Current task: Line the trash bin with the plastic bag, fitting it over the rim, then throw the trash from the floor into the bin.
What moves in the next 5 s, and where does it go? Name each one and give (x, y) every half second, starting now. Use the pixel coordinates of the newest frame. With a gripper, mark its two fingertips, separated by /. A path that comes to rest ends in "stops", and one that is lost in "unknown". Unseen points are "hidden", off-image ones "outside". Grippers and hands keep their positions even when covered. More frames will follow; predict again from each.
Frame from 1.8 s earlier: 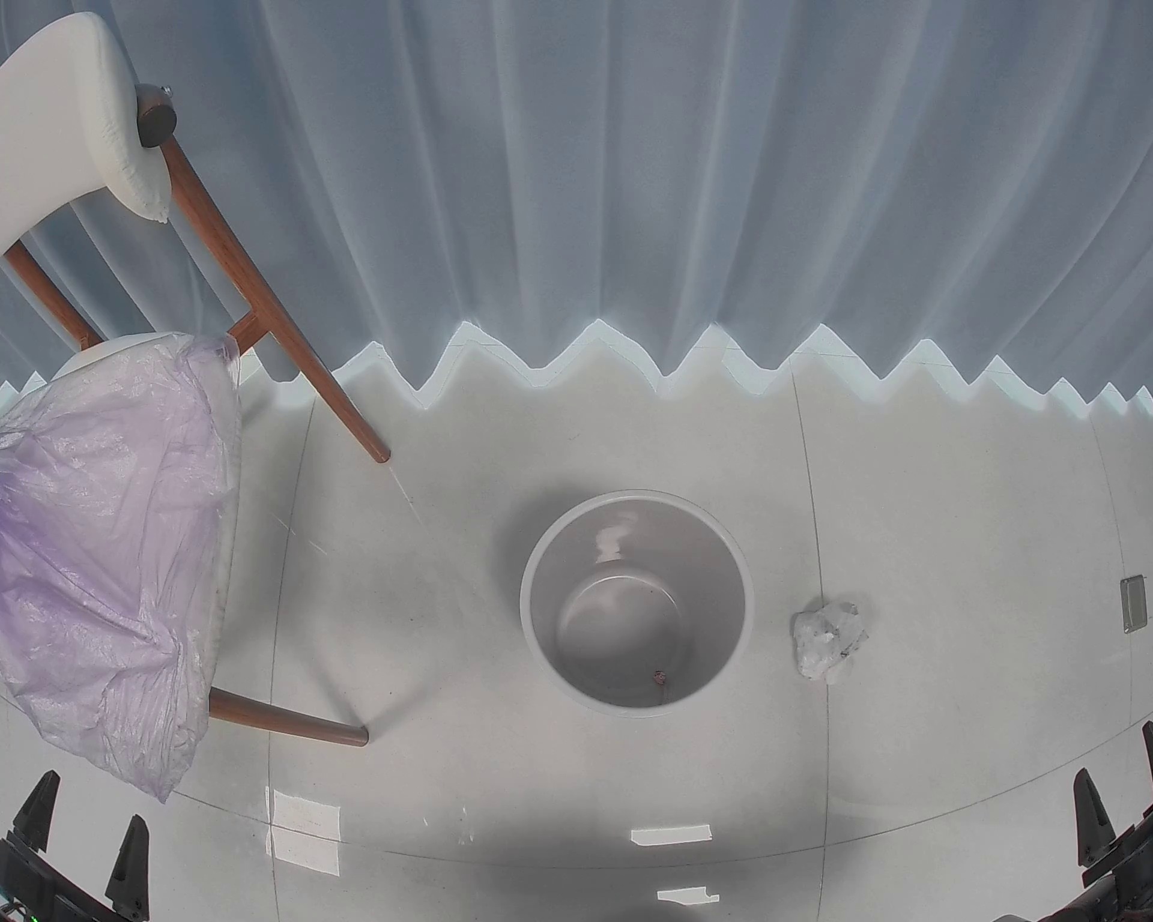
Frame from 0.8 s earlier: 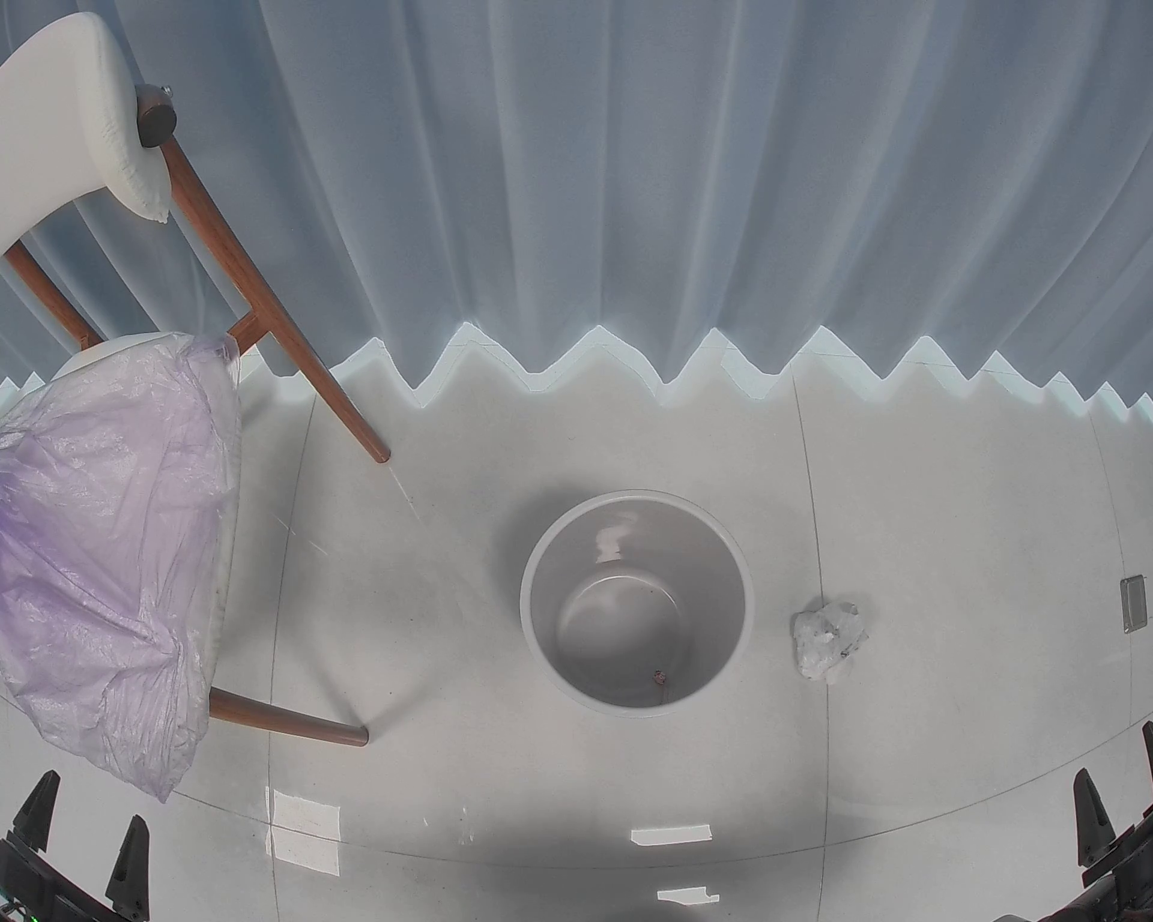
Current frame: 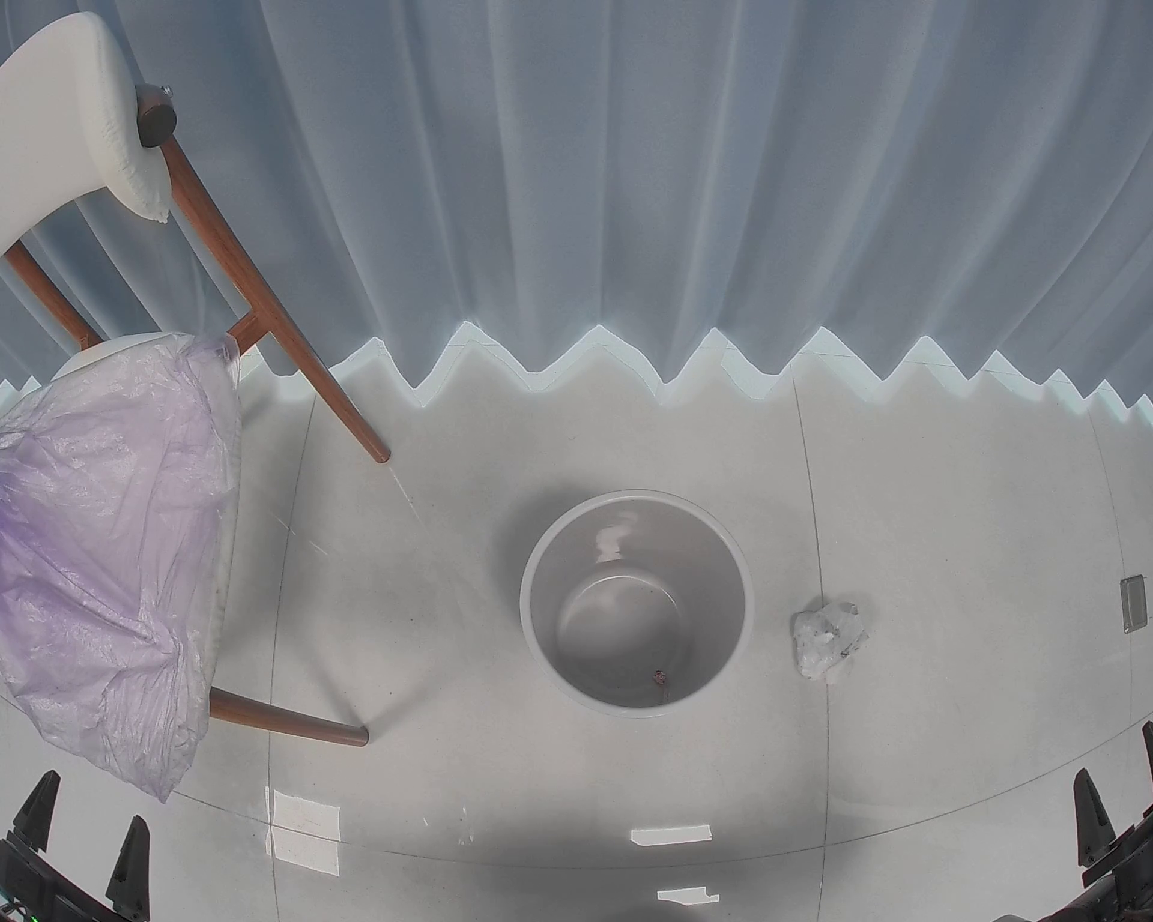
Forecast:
robot's left gripper: (56, 774)/(140, 821) (56, 774)/(139, 821) (55, 773)/(139, 821) outside/(80, 775) outside/(61, 754) (6, 529)/(90, 573) (125, 452)/(227, 489) (167, 486)/(270, 530) (171, 468)/(265, 516) (200, 509)/(227, 524) (229, 493)/(243, 502)

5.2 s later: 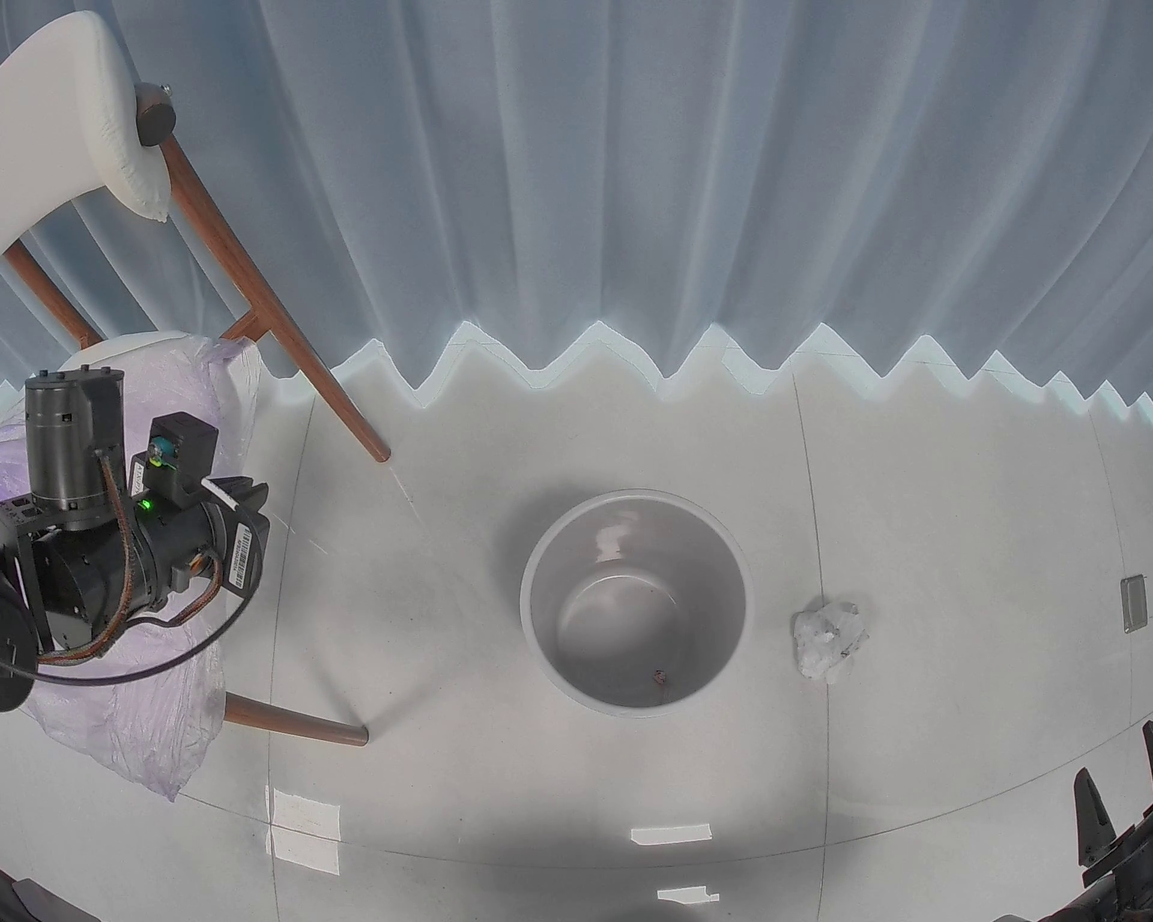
translucent purple plastic bag: (121, 553) (121, 553) (121, 553) (121, 552) (121, 547) (141, 531) (236, 501) (461, 447) (659, 442) (748, 482) (740, 537)
robot's left gripper: (251, 484)/(262, 490) (219, 522)/(227, 526) (176, 532)/(273, 605) (209, 574)/(227, 588) (180, 558)/(186, 562) (194, 499)/(200, 503) (257, 328)/(263, 329) (554, 156)/(562, 153) (725, 147)/(734, 143) (673, 317)/(681, 315) (632, 323)/(642, 321)

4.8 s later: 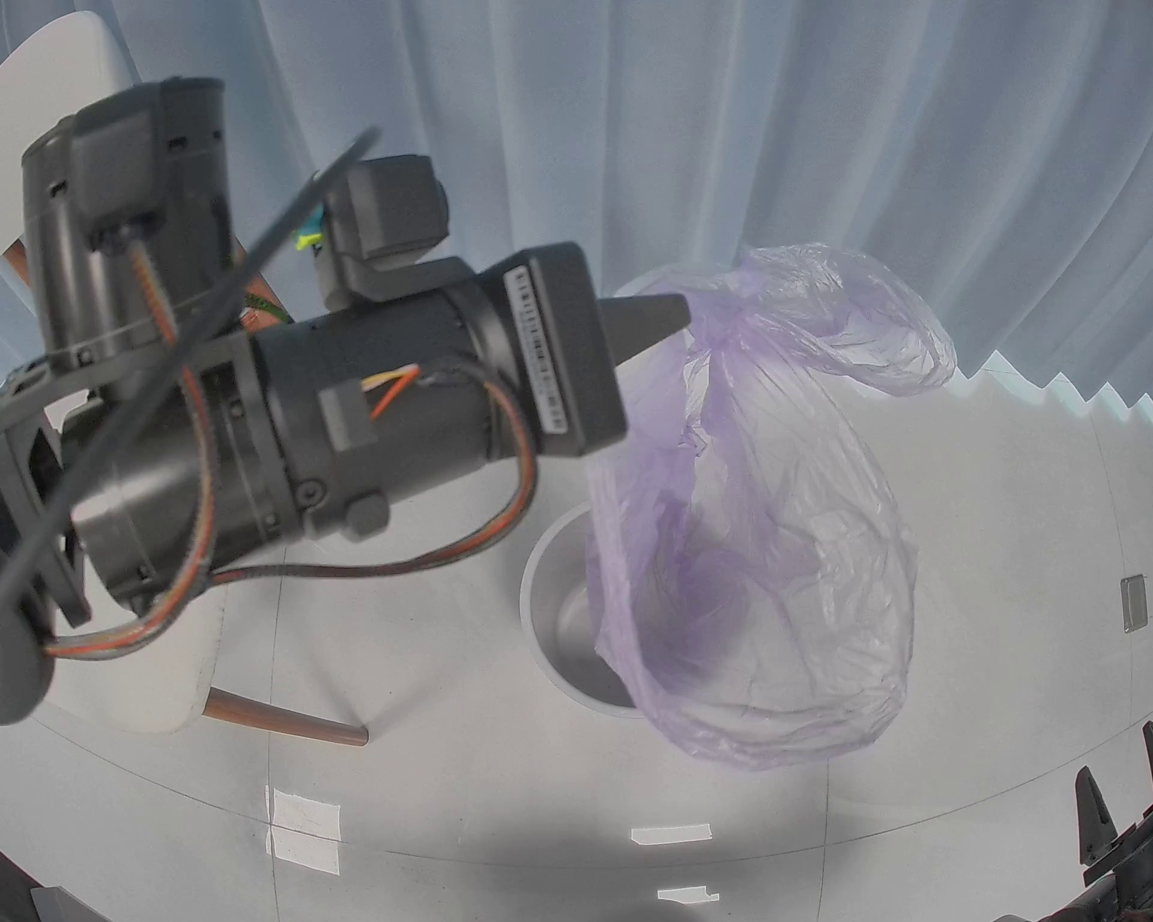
translucent purple plastic bag: (757, 508) (715, 580) (721, 578) (726, 577) (732, 598) (717, 643) (673, 646) (670, 633) (681, 592) (691, 599) (694, 619)
robot's left gripper: (668, 309)/(678, 307) (652, 320)/(664, 318) (664, 331)/(674, 329) (726, 321)/(737, 318) (775, 407)/(786, 407) (757, 421)/(768, 420) (598, 449)/(605, 449) (721, 487)/(728, 487) (600, 424)/(606, 425) (629, 451)/(636, 453) (659, 492)/(666, 495)
robot's right gripper: (1085, 772)/(1146, 731) (1085, 772)/(1146, 731) (1085, 772)/(1146, 731) (1085, 772)/(1145, 731) (1085, 772)/(1145, 731) (1085, 772)/(1146, 731) (1083, 773)/(1145, 731) (1080, 777)/(1144, 731) (1101, 760)/outside (1083, 676)/(1117, 632) (895, 570)/(902, 566)

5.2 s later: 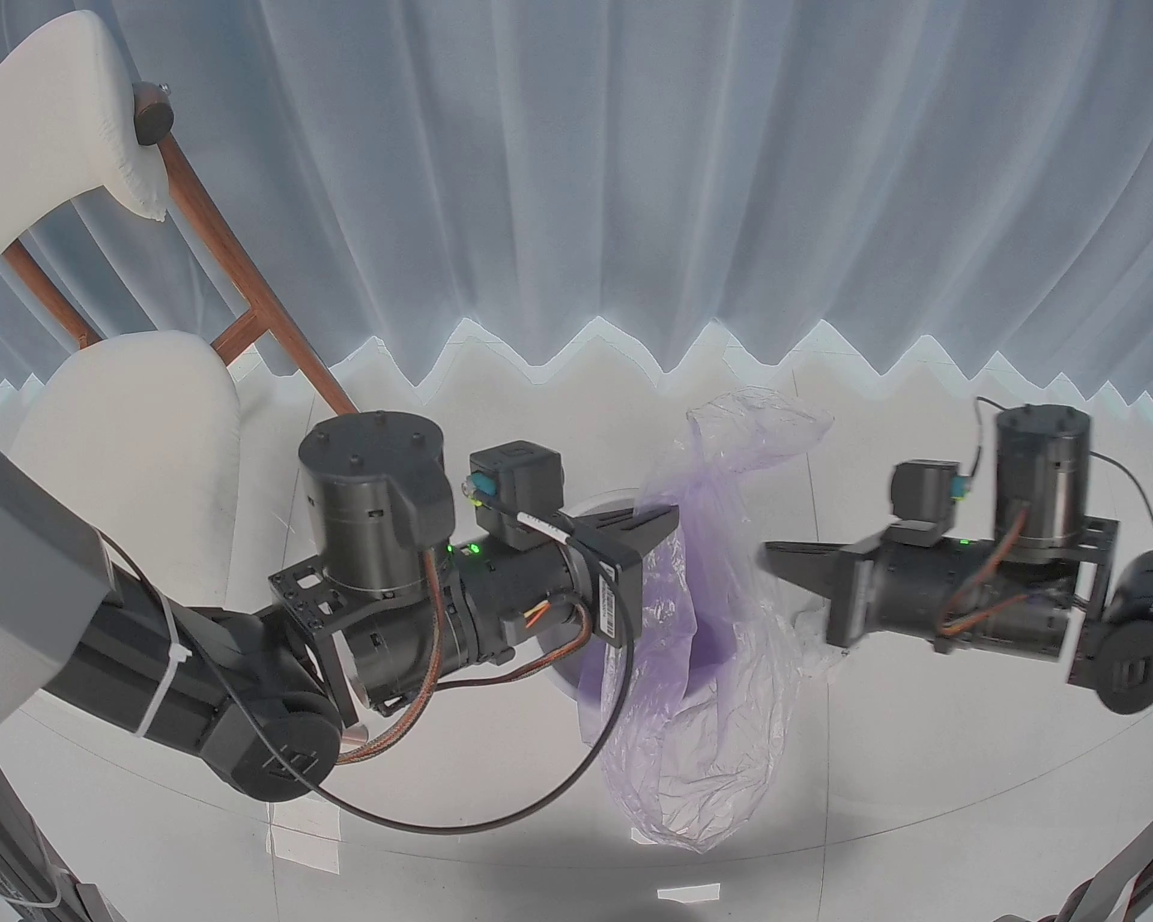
translucent purple plastic bag: (694, 627) (670, 619) (678, 618) (682, 618) (682, 616) (678, 606) (662, 565) (646, 524) (641, 526) (644, 558) (645, 596)
robot's left gripper: (666, 509)/(673, 512) (667, 525)/(674, 528) (661, 522)/(667, 525) (654, 519)/(660, 522) (654, 519)/(660, 522) (604, 488)/(610, 490) (468, 494)/(473, 494) (450, 469)/(455, 469) (430, 486)/(435, 486) (451, 556)/(456, 555) (452, 659)/(457, 659)
robot's right gripper: (765, 561)/(770, 559) (677, 506)/(763, 492) (723, 582)/(807, 556) (759, 571)/(833, 539) (711, 615)/(788, 569) (719, 560)/(724, 558) (823, 529)/(827, 529) (829, 469)/(833, 469) (810, 473)/(814, 474) (814, 527)/(817, 528) (828, 599)/(831, 600)

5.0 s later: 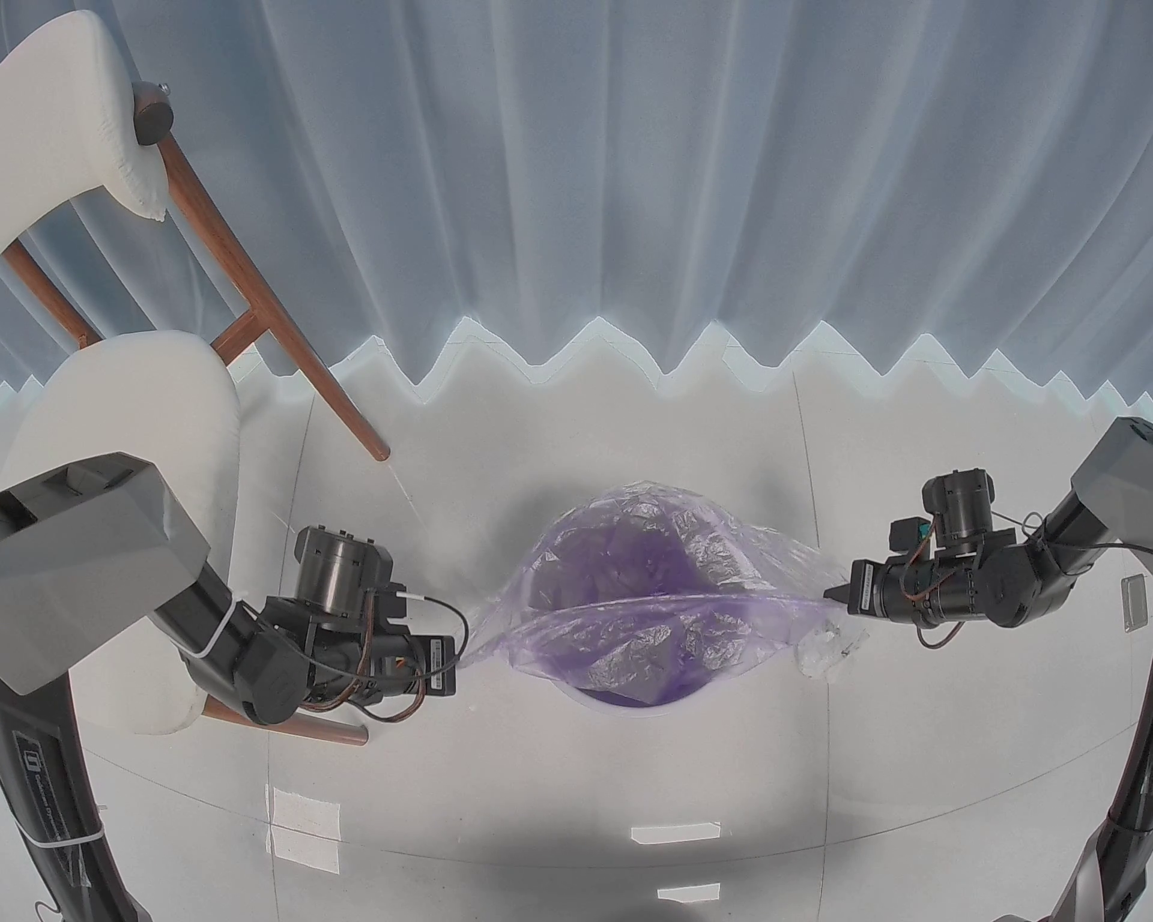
translucent purple plastic bag: (645, 596) (647, 597) (646, 596) (648, 597) (649, 598) (649, 598) (649, 598) (649, 599) (647, 608) (650, 627) (649, 628)
robot's left gripper: (452, 659)/(457, 659) (468, 625)/(473, 626) (410, 616)/(492, 642) (416, 601)/(503, 616) (537, 534)/(618, 581) (596, 540)/(647, 625) (604, 560)/(632, 649) (619, 616)/(622, 625) (625, 743)/(625, 747) (618, 803)/(619, 807) (625, 801)/(626, 806)
robot's right gripper: (828, 599)/(831, 600) (829, 612)/(834, 612) (823, 595)/(868, 608) (858, 605)/(900, 640) (890, 587)/(925, 635) (906, 584)/(937, 634) (897, 594)/(929, 642) (892, 615)/(925, 660) (891, 635)/(924, 677) (888, 645)/(923, 687) (797, 668)/(852, 694)

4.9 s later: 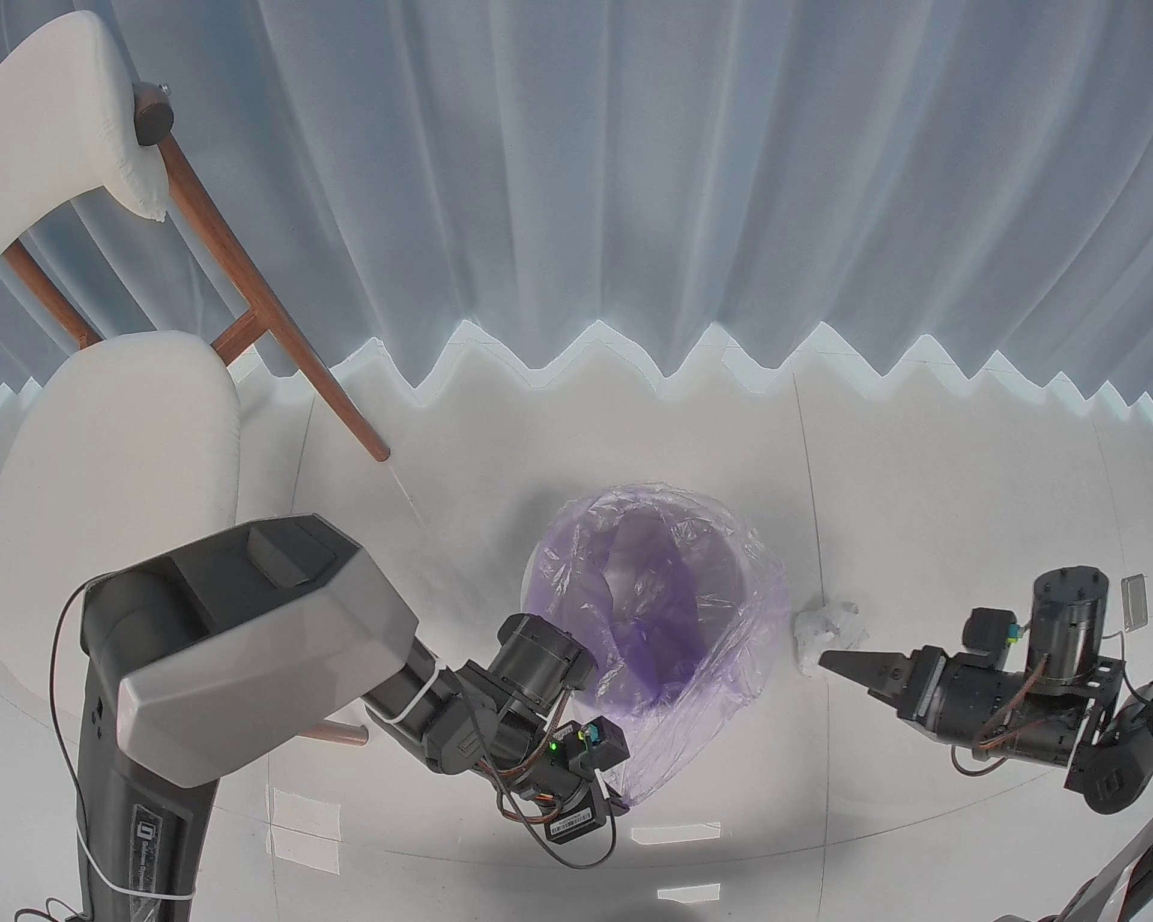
robot's left gripper: (623, 803)/(623, 807) (630, 803)/(631, 807) (634, 807)/(635, 811) (631, 810)/(632, 814) (623, 799)/(625, 803) (601, 794)/(604, 798) (583, 772)/(616, 819) (551, 781)/(615, 849) (474, 672)/(563, 689) (425, 594)/(511, 603) (468, 520)/(548, 567)
robot's right gripper: (828, 664)/(875, 694) (718, 663)/(791, 678) (685, 640)/(762, 650) (738, 638)/(742, 638) (798, 638)/(802, 638) (780, 649)/(786, 650) (764, 656)/(827, 668) (820, 639)/(878, 660) (839, 627)/(895, 653) stops

